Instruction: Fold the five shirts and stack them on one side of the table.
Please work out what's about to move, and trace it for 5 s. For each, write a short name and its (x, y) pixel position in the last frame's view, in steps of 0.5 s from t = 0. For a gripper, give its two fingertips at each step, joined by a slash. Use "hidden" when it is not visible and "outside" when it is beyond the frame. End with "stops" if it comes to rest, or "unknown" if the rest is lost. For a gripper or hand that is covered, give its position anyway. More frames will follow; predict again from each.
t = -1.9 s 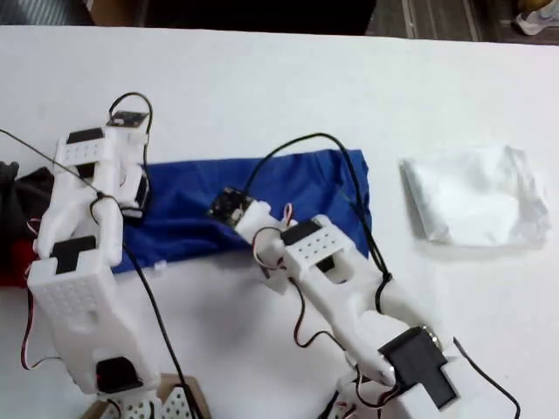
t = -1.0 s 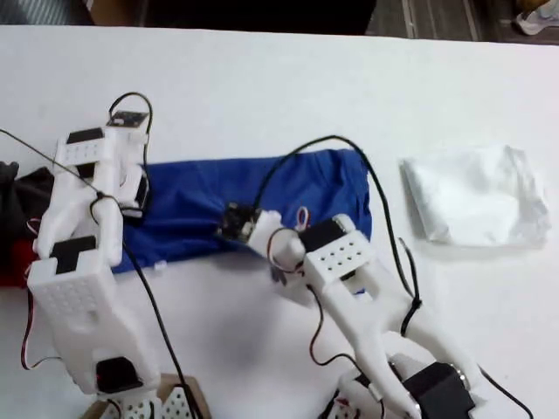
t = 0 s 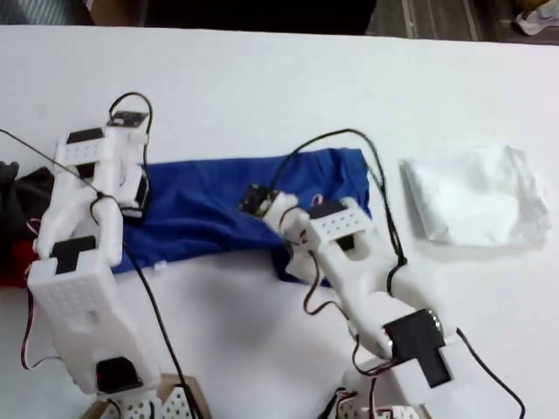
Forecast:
blue shirt: (248, 212) (243, 207) (237, 202) (235, 198) stops
right gripper: (294, 260)/(301, 254) (297, 226)/(304, 221) (300, 192)/(307, 188) (304, 163)/(312, 160) (312, 141)/(321, 138) (315, 194)/(335, 182) (314, 201)/(333, 189) (329, 172)/(346, 163) (321, 159)/(339, 150) (301, 159)/(319, 149) (281, 159)/(299, 148)

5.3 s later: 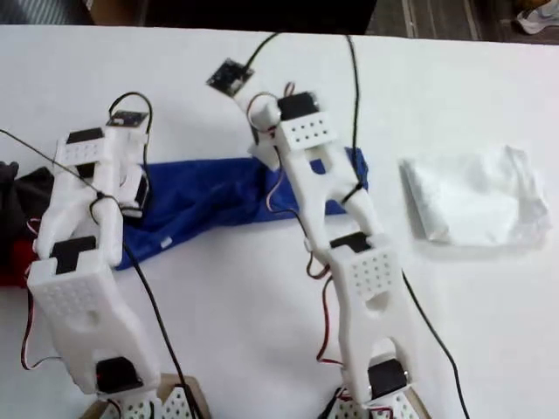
blue shirt: (236, 195) (235, 195) (235, 195) (234, 195) (219, 197) (196, 200) (206, 196) (236, 191) (249, 191) (249, 192) (251, 200)
left gripper: (121, 215)/(114, 215) (123, 209)/(102, 211) (125, 204)/(89, 208) (130, 208)/(92, 212) (111, 212)/(85, 215) (76, 214)/(67, 216) (142, 192)/(133, 192) (231, 173)/(224, 171) (291, 180)/(279, 174) (197, 146)/(174, 145) (36, 217)/(24, 221)
right gripper: (269, 159)/(287, 148) (295, 178)/(314, 167) (321, 197)/(340, 186) (332, 214)/(350, 203) (343, 232)/(362, 223) (357, 251)/(379, 246) (357, 251)/(379, 246) (362, 251)/(384, 247) (365, 251)/(387, 248) (365, 251)/(388, 248) (359, 228)/(383, 223)

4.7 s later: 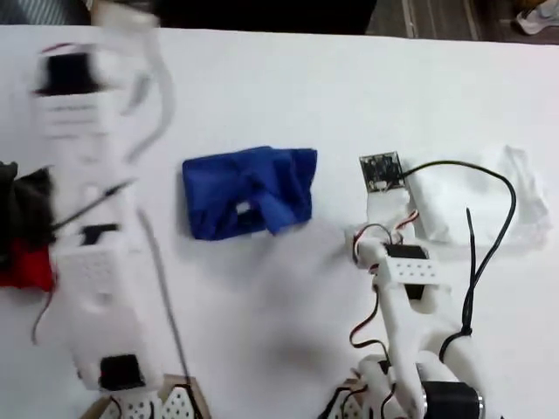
blue shirt: (250, 192) (252, 203) (252, 205) (252, 206) (252, 207) (250, 204) (250, 205) (250, 206) (250, 207) (250, 207) (260, 205)
dark gray shirt: (24, 208) (25, 208) (27, 208) (29, 206) (31, 204) (31, 204) (31, 202) stops
red shirt: (17, 257) (18, 257) (22, 257) (27, 253) (31, 250) (31, 250) (34, 246) (36, 245) (37, 244) (38, 242) (39, 239)
left gripper: (124, 118)/(96, 120) (7, 251)/(0, 254) outside outside (38, 226)/(29, 229) (38, 226)/(29, 229) (42, 222)/(33, 224) (44, 221)/(36, 223) (47, 220)/(38, 222) (54, 208)/(38, 214) (61, 194)/(38, 203)
right gripper: (365, 251)/(388, 248) (336, 221)/(360, 214) (257, 222)/(278, 207) (273, 209)/(299, 195) (289, 196)/(321, 183) (288, 179)/(321, 167) (293, 188)/(326, 175) (287, 192)/(317, 179) (282, 196)/(309, 184) (281, 197)/(300, 189) (292, 193)/(301, 189)

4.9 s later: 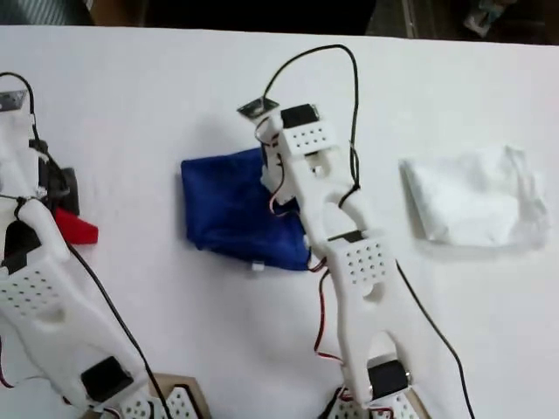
blue shirt: (250, 207) (298, 197) (357, 187) (413, 182) (447, 182) (474, 186) (477, 192) stops
left gripper: (62, 194)/(37, 204) (57, 194)/(41, 200) (54, 194)/(44, 197) stops
right gripper: (284, 196)/(293, 192) (324, 182)/(332, 177) (376, 170)/(384, 165) (432, 165)/(441, 161) (470, 164)/(478, 160) (504, 167)/(512, 164) (510, 176)/(519, 172) (501, 170)/(516, 166) (458, 169)/(480, 165) (430, 201)/(452, 197) (477, 196)/(500, 193)

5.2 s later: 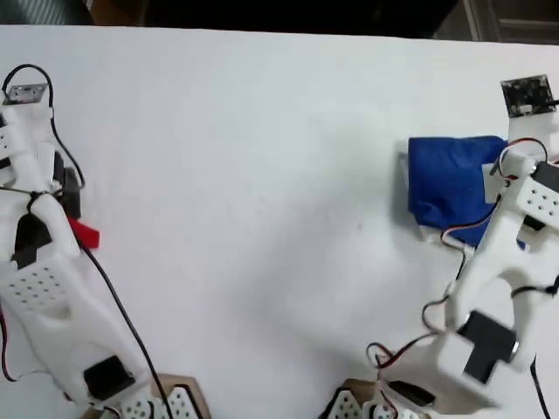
left gripper: (55, 196)/(46, 198) (55, 196)/(46, 198) (55, 196)/(46, 198) (53, 197)/(45, 200) (53, 197)/(45, 200) (53, 197)/(45, 200) (53, 197)/(45, 200) (53, 197)/(45, 200) (50, 183)/(35, 190) (45, 159)/(19, 173) outside
right gripper: (496, 194)/(519, 192) (534, 183)/(554, 183) (524, 178)/(543, 178) (524, 162)/(543, 162) (515, 171)/(535, 171) (513, 184)/(532, 184) (523, 171)/(542, 171) (517, 162)/(536, 162) (506, 154)/(526, 154) (492, 148)/(513, 148) (492, 133)/(514, 133)

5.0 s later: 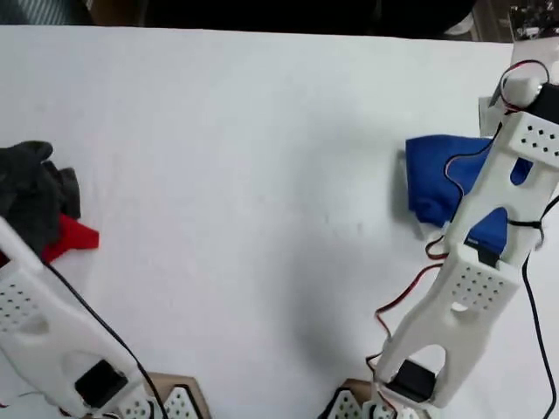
dark gray shirt: (31, 195) (31, 195) (31, 195) (32, 194) (33, 193) (41, 192) (60, 186) (107, 183) (161, 187) (175, 190) (188, 194)
left gripper: outside outside outside outside (18, 190)/(4, 203) (36, 197)/(27, 200) (81, 190)/(72, 192) (148, 171)/(139, 170) (178, 173)/(166, 171) (127, 192)/(106, 194) (75, 211)/(45, 217)
right gripper: (492, 133)/(514, 133) (507, 169)/(527, 169) (523, 154)/(542, 154) (471, 141)/(493, 138) (413, 191)/(436, 184) (387, 210)/(409, 199) (384, 210)/(405, 198) (392, 208)/(413, 198) (373, 218)/(396, 208) (307, 244)/(330, 229) (241, 271)/(264, 250)

